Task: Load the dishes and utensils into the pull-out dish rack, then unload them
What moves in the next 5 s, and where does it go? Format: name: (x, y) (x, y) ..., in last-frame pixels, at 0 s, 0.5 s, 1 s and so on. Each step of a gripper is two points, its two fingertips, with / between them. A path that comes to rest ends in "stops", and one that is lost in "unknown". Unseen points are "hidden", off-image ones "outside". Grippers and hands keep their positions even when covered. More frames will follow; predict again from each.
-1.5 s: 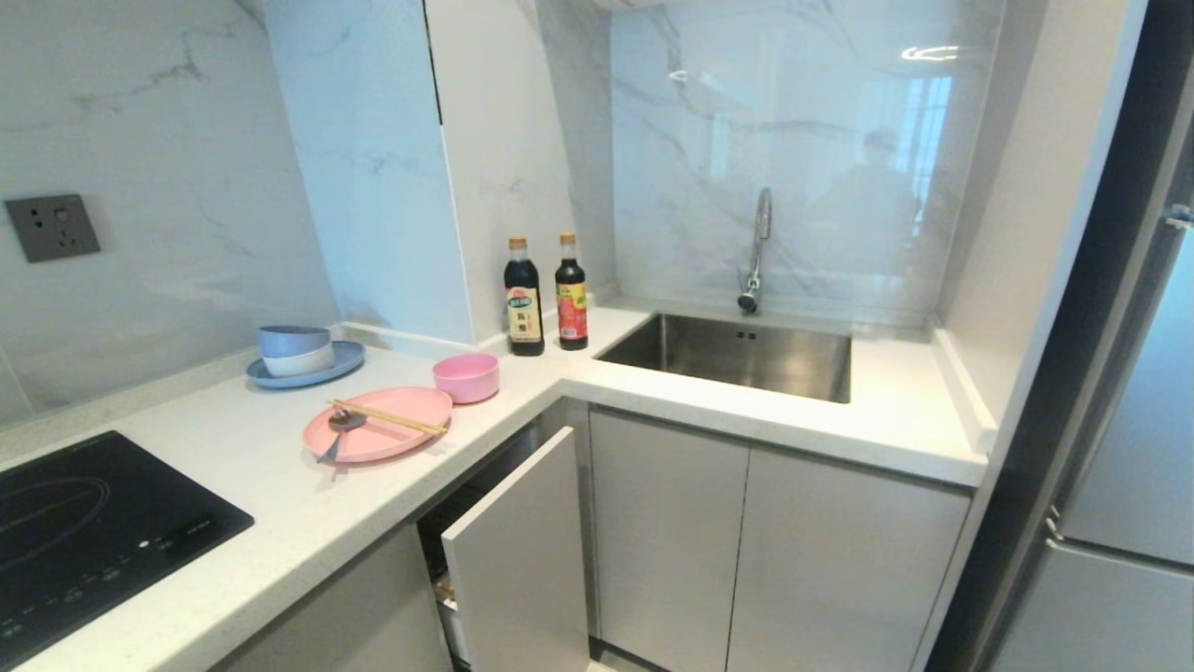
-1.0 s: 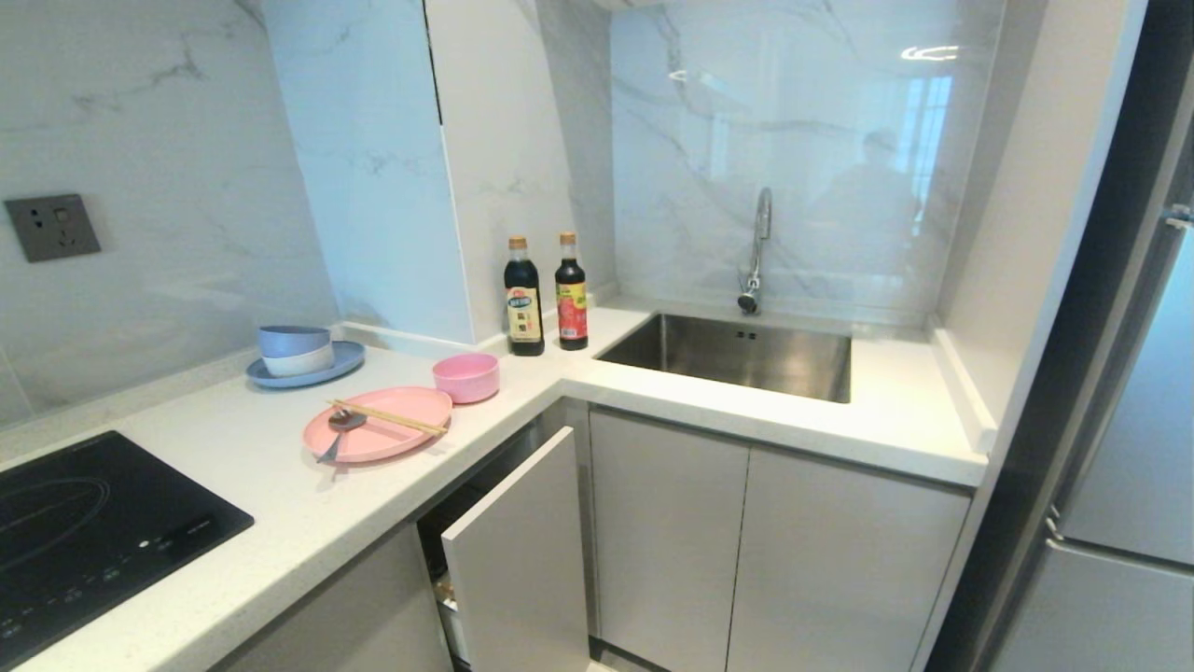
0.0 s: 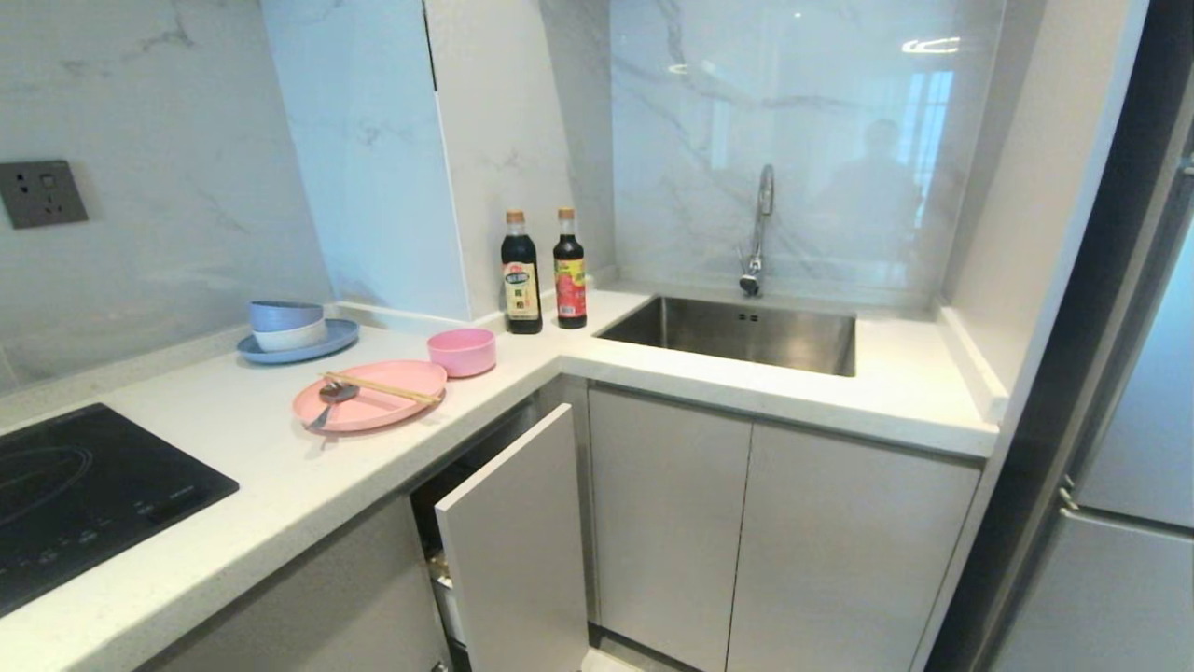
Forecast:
pull-out dish rack drawer: (498, 547) (493, 529) (489, 511) stops
wooden chopstick: (382, 386) (375, 353) (368, 319) (368, 319) (368, 319) (368, 319) (368, 319) hidden (368, 319) hidden hidden
wooden chopstick: (379, 388) (371, 355) (364, 321) (364, 321) (364, 321) (364, 321) (364, 321) hidden (364, 321) hidden hidden
pink plate: (369, 394) (361, 361) (353, 329) stops
metal spoon: (330, 403) (320, 369) (310, 334) stops
robot's left gripper: outside outside outside outside outside outside (355, 270)/(356, 270) (444, 354)/(447, 355) (457, 383)/(501, 395) (460, 392)/(517, 406) (464, 411)/(525, 425)

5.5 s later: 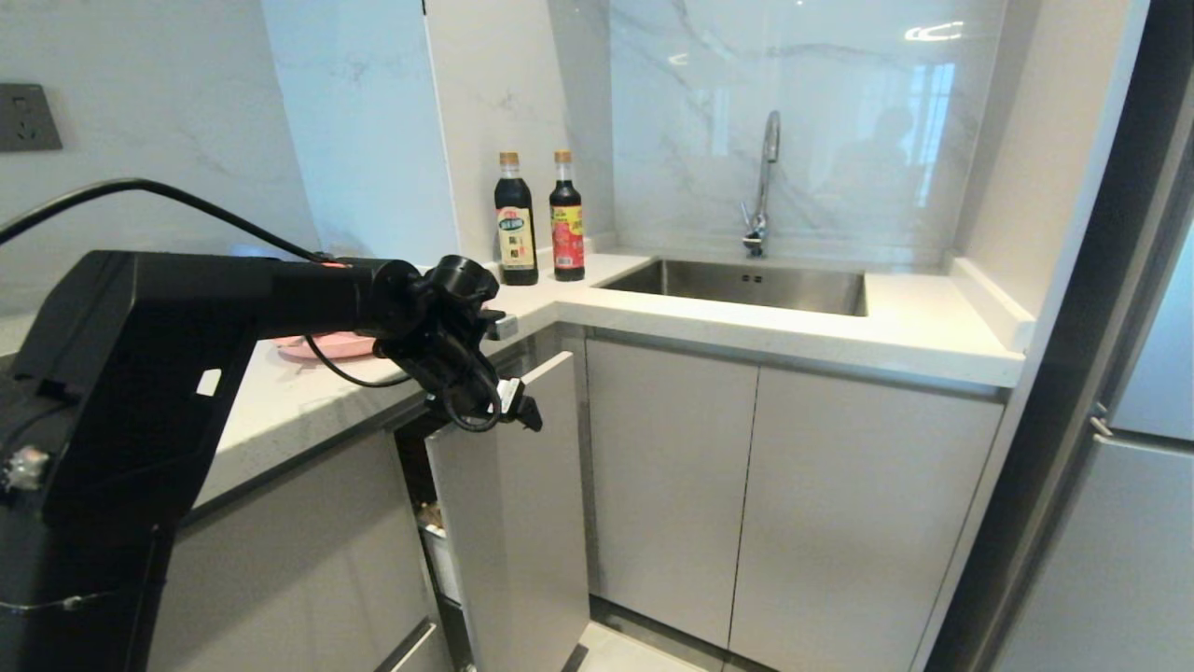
pull-out dish rack drawer: (494, 513) (518, 526) (541, 538) (558, 545) (575, 551) stops
robot's left gripper: (480, 419)/(544, 433) (522, 431)/(588, 449) (584, 442)/(655, 467) (640, 458)/(718, 494) (659, 449)/(744, 484) (655, 354)/(767, 381) (379, 137)/(447, 113) outside outside outside outside

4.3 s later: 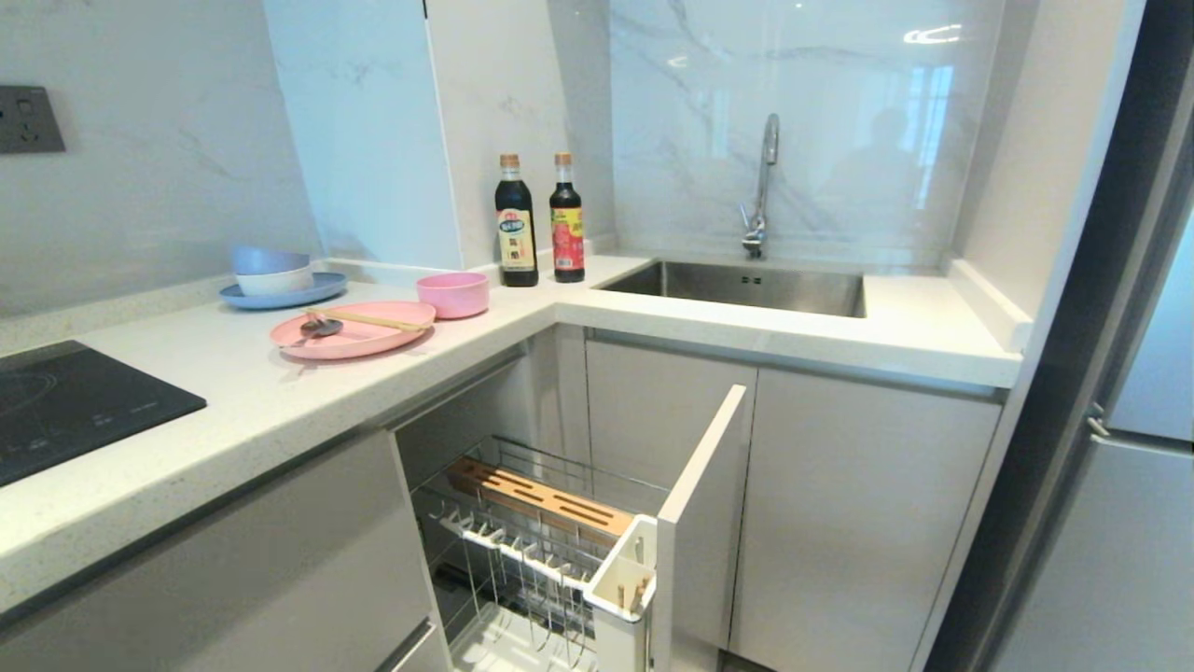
pull-out dish rack drawer: (584, 554) (584, 554) (584, 554) (582, 550) (578, 536) (573, 522) (570, 512) stops
wooden chopstick: (368, 319) (368, 319) (368, 319) (357, 311) (324, 285) (276, 255) (243, 237) (237, 233) stops
wooden chopstick: (364, 321) (364, 321) (364, 321) (353, 313) (319, 287) (270, 258) (236, 239) (229, 235) stops
pink plate: (353, 329) (353, 329) (353, 329) (341, 320) (307, 296) (260, 268) (227, 250) (220, 246) stops
metal spoon: (310, 334) (310, 334) (310, 334) (296, 326) (257, 303) (201, 279) (162, 264) (155, 261) stops

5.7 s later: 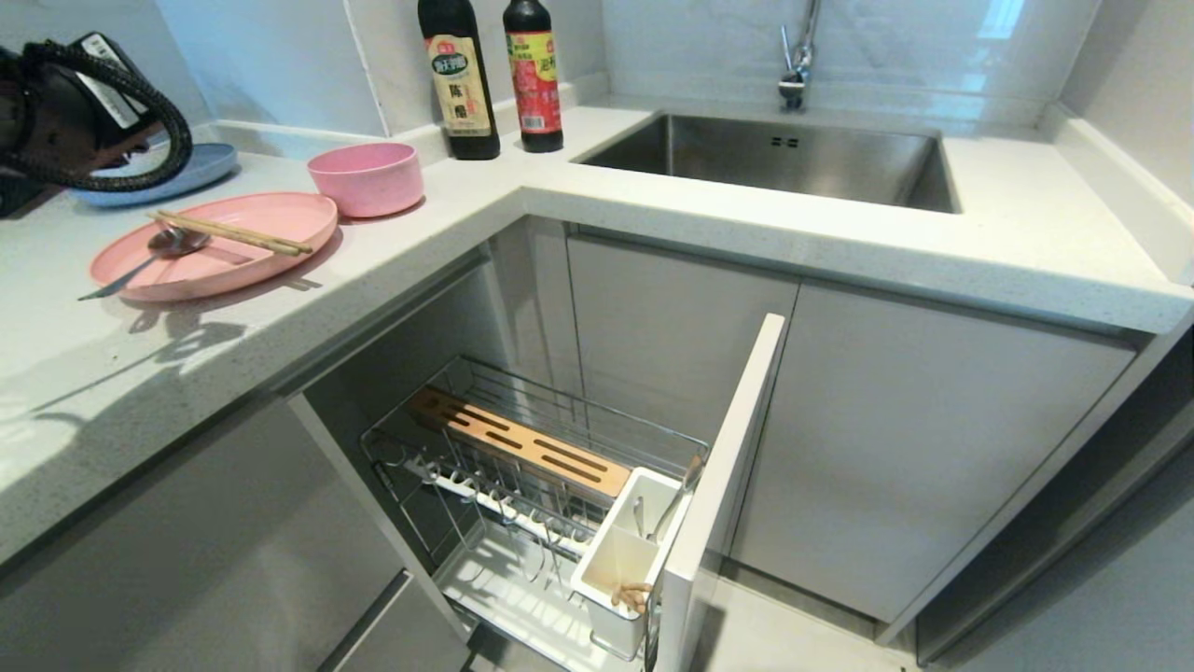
wooden chopstick: (233, 231) (233, 231) (233, 231) (233, 231) (233, 231) (250, 230) (247, 222) (206, 201) (159, 169) (172, 99) (251, 235)
wooden chopstick: (226, 233) (226, 233) (226, 233) (226, 233) (226, 233) (242, 235) (252, 238) (245, 237) stops
robot's left gripper: (129, 147)/(137, 143) (143, 206)/(228, 171) (190, 248)/(294, 204) (207, 258)/(315, 211) (219, 265)/(327, 219) (253, 263)/(315, 238) (297, 295)/(344, 277) (242, 223)/(251, 219) (189, 179)/(199, 174) (233, 128)/(241, 120) (370, 275)/(379, 266)

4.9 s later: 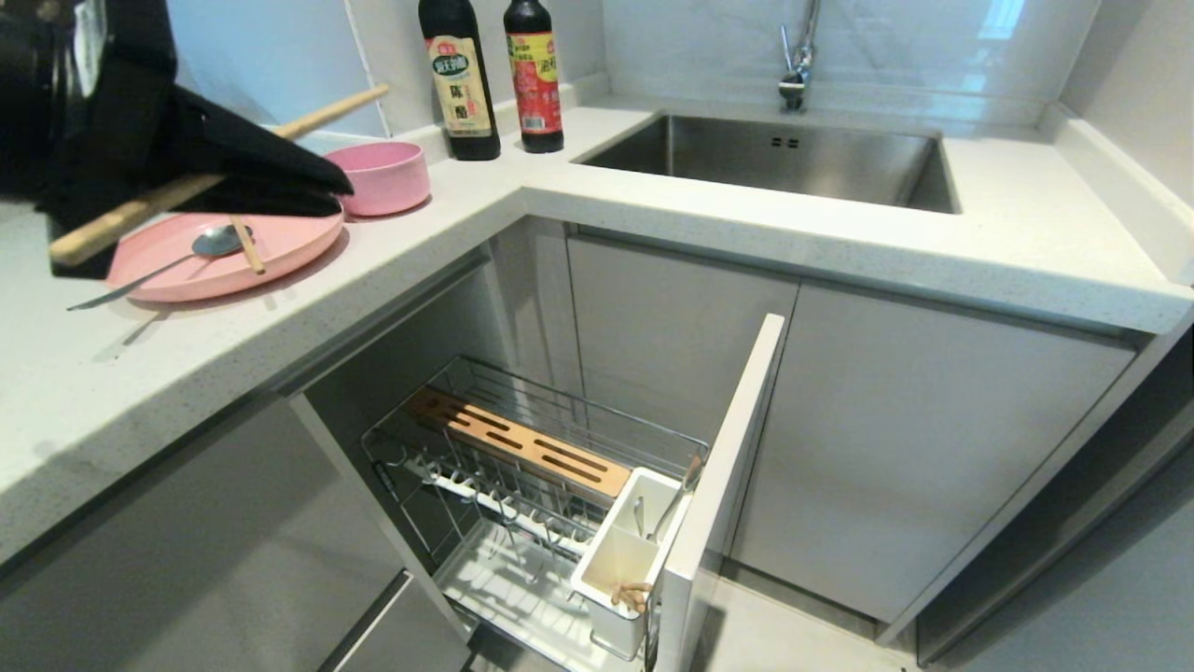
wooden chopstick: (239, 166) (286, 415) (386, 504) (493, 554) (547, 577) (570, 579) (593, 580) (605, 583) (613, 592) stops
robot's left gripper: (343, 195)/(351, 186) (372, 458)/(384, 455) (420, 556)/(432, 557) (503, 612)/(514, 614) (545, 631)/(555, 633) (568, 636)/(578, 638) (580, 628)/(589, 630) (591, 621)/(599, 622) (594, 616)/(601, 617) (582, 614)/(613, 618) (556, 593)/(633, 603)

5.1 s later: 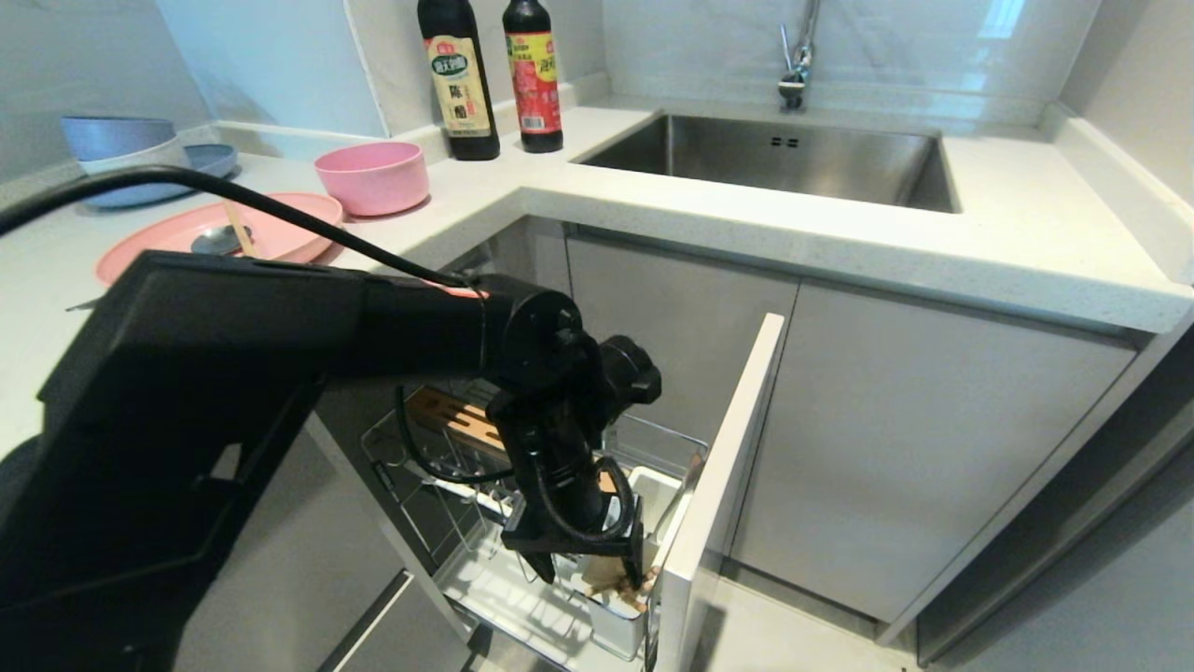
robot's left gripper: (554, 589)/(634, 598) (525, 516)/(586, 519) (495, 415)/(497, 415) (266, 150)/(268, 148) (82, 96)/(98, 86) (101, 181)/(199, 142) (172, 241)/(290, 204) (200, 260)/(321, 225) (208, 267)/(331, 231) (248, 255)/(292, 243) (263, 249)/(269, 247)

